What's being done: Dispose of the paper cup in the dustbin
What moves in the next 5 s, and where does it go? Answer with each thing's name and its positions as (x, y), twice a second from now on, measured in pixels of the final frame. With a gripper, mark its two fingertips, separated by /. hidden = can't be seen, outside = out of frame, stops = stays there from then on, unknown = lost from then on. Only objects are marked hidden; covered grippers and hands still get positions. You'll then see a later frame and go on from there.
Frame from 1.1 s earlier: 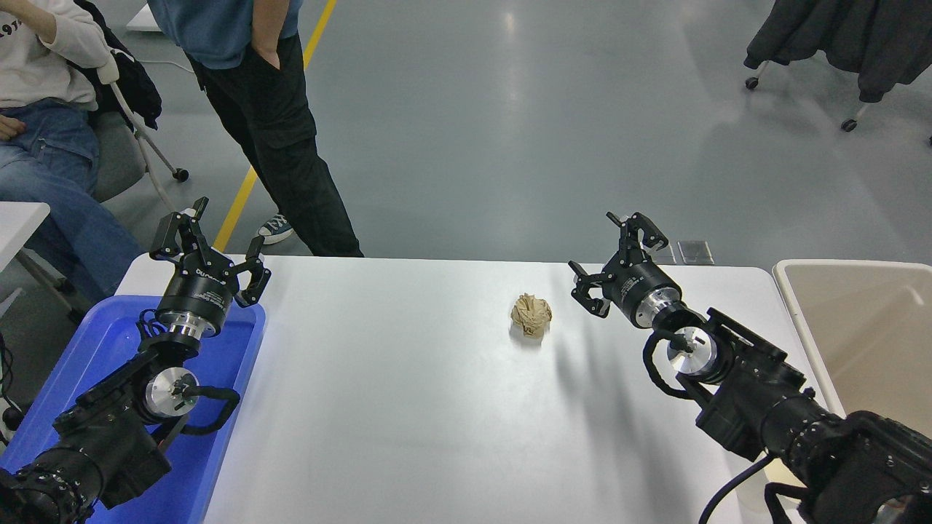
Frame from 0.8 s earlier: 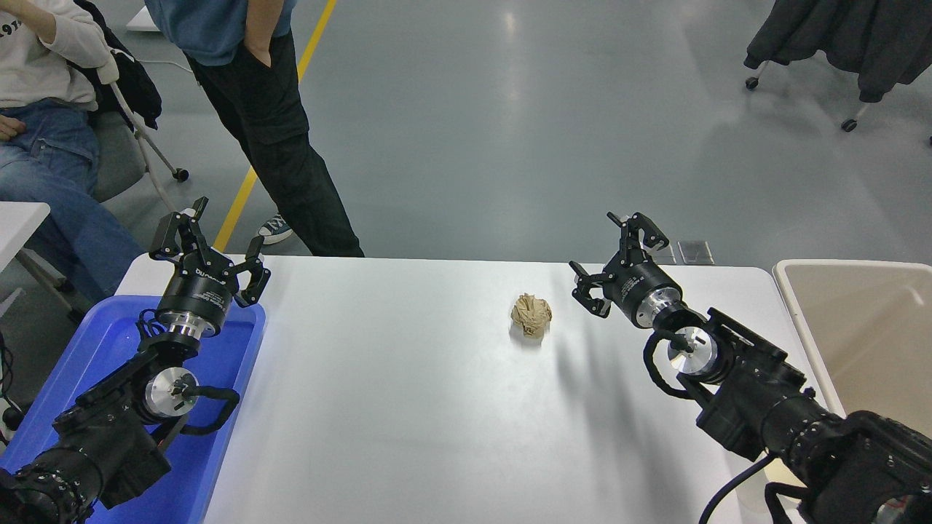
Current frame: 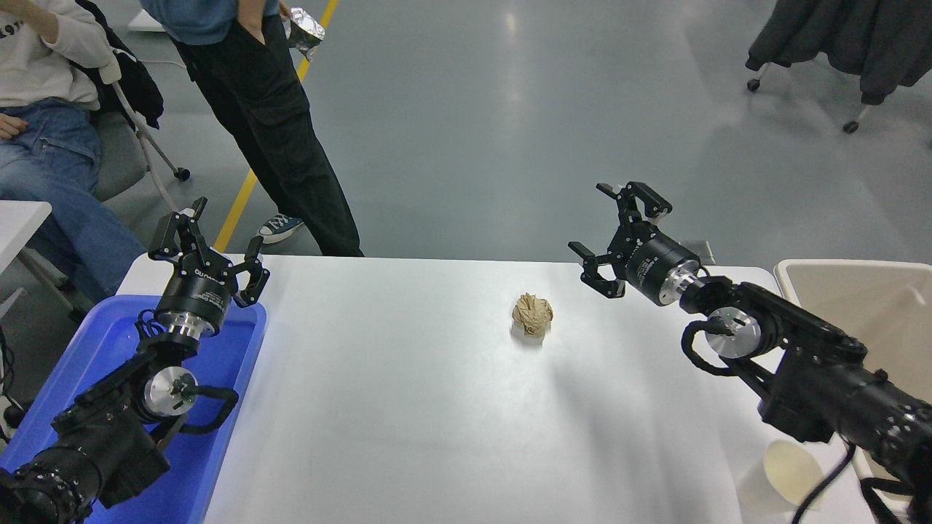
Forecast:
white paper cup: (781, 479) (781, 479) (781, 479) (781, 479) (781, 479) (781, 479) (790, 480) (801, 476) (825, 444) (879, 385) (915, 328)
right gripper: (599, 186)/(571, 245) (738, 258)/(753, 312) (807, 332)/(843, 376) (815, 426)/(870, 453) (803, 460)/(818, 467) (793, 464)/(804, 470) (797, 472)/(803, 478) (816, 474)/(822, 480) (848, 444)/(854, 450) outside outside

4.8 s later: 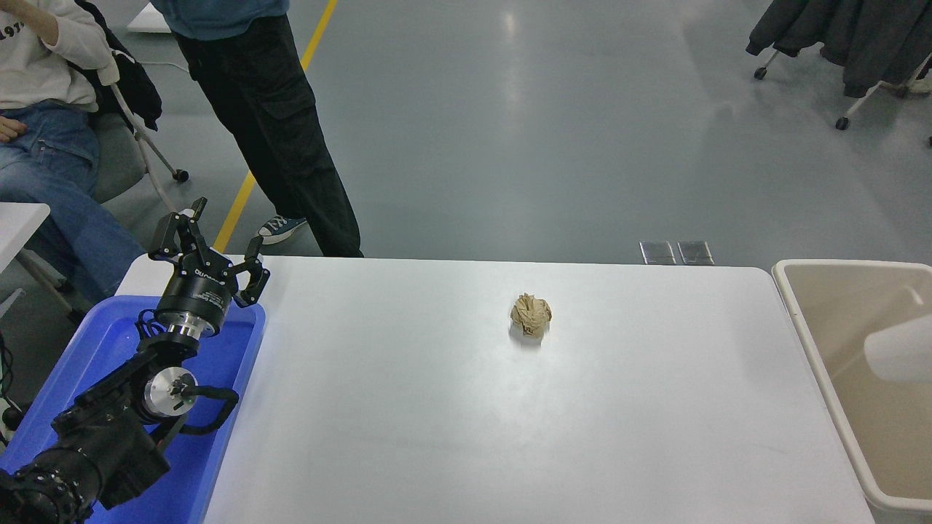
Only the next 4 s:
white paper cup: (912, 349) (920, 299) (922, 295) (923, 337) (917, 373) (909, 401) hidden hidden hidden
right gripper: outside outside outside outside (926, 390)/(931, 397) (922, 404)/(931, 404) (908, 416)/(928, 403) (878, 315)/(849, 368) (803, 182)/(764, 239)

